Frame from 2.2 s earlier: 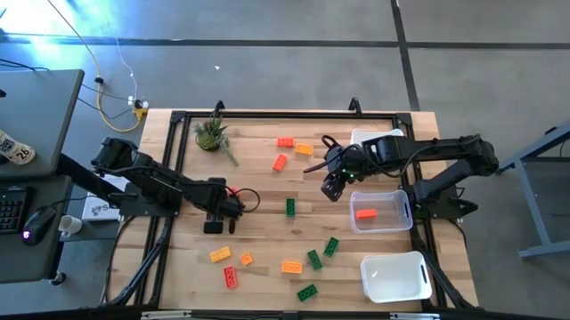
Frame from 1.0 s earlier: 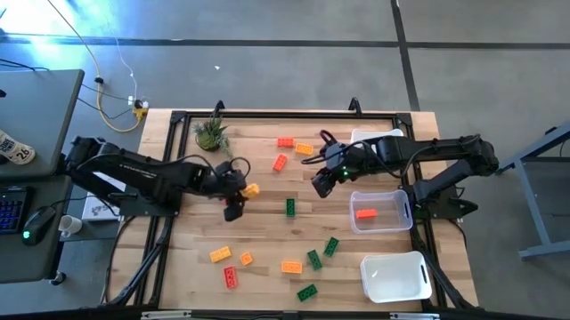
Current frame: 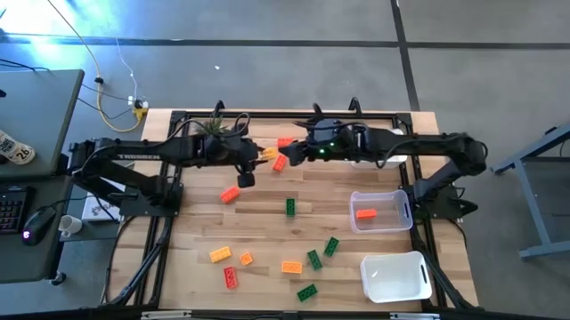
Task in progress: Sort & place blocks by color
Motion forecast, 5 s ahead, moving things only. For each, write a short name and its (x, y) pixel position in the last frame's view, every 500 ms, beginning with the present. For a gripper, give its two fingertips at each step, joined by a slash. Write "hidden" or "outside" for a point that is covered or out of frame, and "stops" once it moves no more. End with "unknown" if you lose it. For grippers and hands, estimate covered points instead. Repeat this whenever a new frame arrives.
yellow toy brick: (268, 155) (273, 162) hidden hidden hidden (300, 199) hidden hidden hidden hidden hidden
robot's left gripper: (266, 152)/(267, 159) (271, 159)/(272, 166) (277, 156)/(278, 164) (279, 157)/(280, 165) (279, 157)/(281, 168) (274, 157)/(276, 170) (272, 154)/(275, 166) (266, 151)/(271, 163) (261, 146)/(267, 158) (251, 151)/(257, 161) (232, 162)/(238, 172)
robot's right gripper: (279, 149)/(289, 146) (274, 157)/(285, 154) (275, 160)/(285, 157) (278, 160)/(281, 159) (289, 174)/(292, 172) (303, 202)/(307, 200) (319, 219)/(322, 216) (338, 226)/(341, 223) (355, 221)/(359, 218) (367, 228)/(371, 225) (374, 242)/(378, 239)

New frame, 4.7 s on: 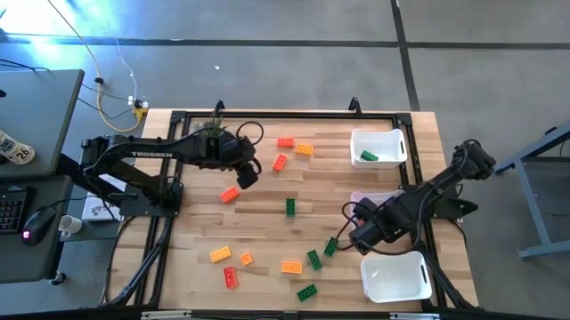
red toy brick: (230, 194) (230, 194) hidden hidden (230, 194) (230, 194) (233, 195) (246, 195) (263, 195) (270, 197) (273, 201)
robot's left gripper: (245, 156)/(252, 166) (228, 167)/(235, 176) (222, 179)/(228, 188) (223, 185)/(230, 194) (225, 189)/(231, 198) (224, 194)/(229, 202) (226, 197)/(228, 202) (241, 196)/(242, 201) (261, 193)/(260, 198) (269, 199)/(267, 204) (266, 207)/(264, 210)
robot's right gripper: (371, 232)/(375, 229) (377, 252)/(380, 248) (386, 278)/(391, 275) (385, 283)/(390, 280) (381, 284)/(393, 279) (376, 282)/(388, 277) (368, 281)/(381, 278) (354, 275)/(367, 273) (323, 238)/(333, 236) (298, 210)/(304, 199) (290, 197)/(290, 182)

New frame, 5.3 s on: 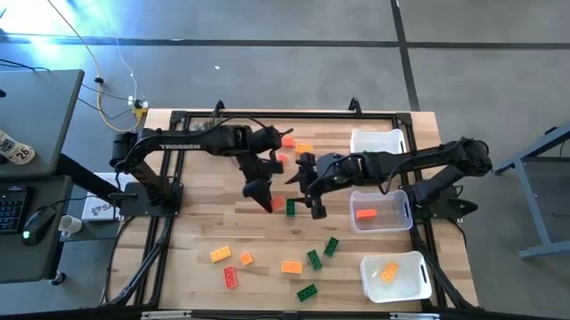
red toy brick: (276, 204) (281, 197) (285, 196) (288, 195) (301, 198) (318, 204) hidden hidden hidden (376, 225) (376, 225)
robot's left gripper: (272, 209)/(271, 211) (279, 201)/(279, 202) (282, 198)/(282, 199) (286, 194)/(285, 197) (291, 183)/(290, 190) (295, 158)/(296, 168) (293, 144)/(296, 155) (286, 148)/(289, 159) (263, 134)/(267, 147) (248, 131)/(253, 143) (247, 131)/(253, 143)
robot's right gripper: (289, 200)/(286, 185) (290, 204)/(286, 189) (287, 200)/(284, 187) (287, 194)/(286, 189) (306, 200)/(306, 196) (330, 208)/(331, 204) (364, 202)/(367, 199) (375, 215)/(379, 212) (370, 220)/(379, 215) (346, 214)/(354, 207) (330, 223)/(331, 211)

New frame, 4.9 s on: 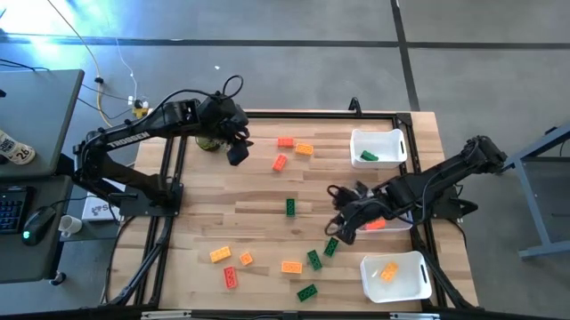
robot's left gripper: (248, 131)/(253, 143) (247, 131)/(253, 143) (247, 131)/(253, 143) (247, 131)/(253, 143) (247, 131)/(253, 143) (247, 131)/(253, 143) (247, 131)/(253, 143) (248, 131)/(253, 143) (248, 131)/(251, 144) (247, 131)/(251, 144) (237, 116)/(245, 127)
robot's right gripper: (331, 220)/(334, 210) (331, 233)/(327, 221) (332, 244)/(325, 234) (334, 250)/(326, 241) (334, 250)/(327, 241) (336, 251)/(329, 243) (335, 248)/(331, 243) (322, 229)/(321, 223) (323, 189)/(326, 183) (340, 162)/(343, 157) (360, 143)/(363, 138)

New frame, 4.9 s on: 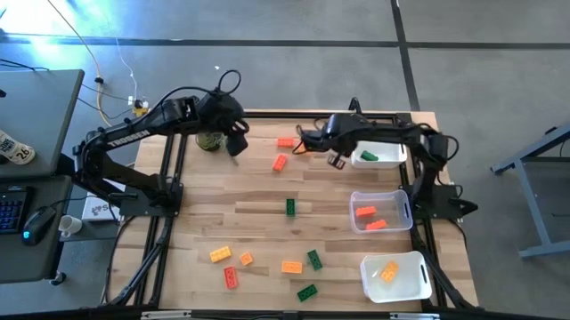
robot's left gripper: (239, 118)/(246, 130) (236, 105)/(244, 116) (242, 93)/(252, 103) (242, 93)/(252, 103) (243, 108)/(251, 118) (244, 112)/(252, 122) stops
robot's right gripper: (352, 144)/(354, 138) (380, 143)/(385, 138) (381, 139)/(386, 135) (374, 137)/(379, 134) (365, 134)/(371, 132) (362, 144)/(367, 142) (357, 146)/(370, 140) (335, 135)/(346, 129) (307, 116)/(316, 109) (293, 120)/(301, 110) (297, 140)/(303, 130)

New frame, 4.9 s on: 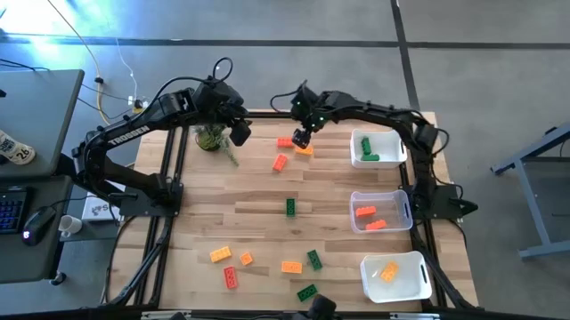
robot's left gripper: (243, 112)/(251, 122) (243, 112)/(251, 122) (243, 112)/(251, 122) (243, 112)/(251, 122) (242, 113)/(250, 124) (242, 113)/(250, 124) (242, 113)/(250, 124) (242, 114)/(250, 125) (244, 117)/(254, 124) (259, 133)/(268, 140) (267, 146)/(276, 154)
robot's right gripper: (297, 138)/(304, 127) (302, 149)/(307, 138) (305, 156)/(308, 145) (309, 157)/(311, 153) (306, 170)/(309, 165) (312, 183)/(316, 178) (321, 207)/(326, 203) (340, 224)/(345, 219) (357, 252)/(360, 246) (382, 275)/(387, 270) (393, 277)/(400, 272)

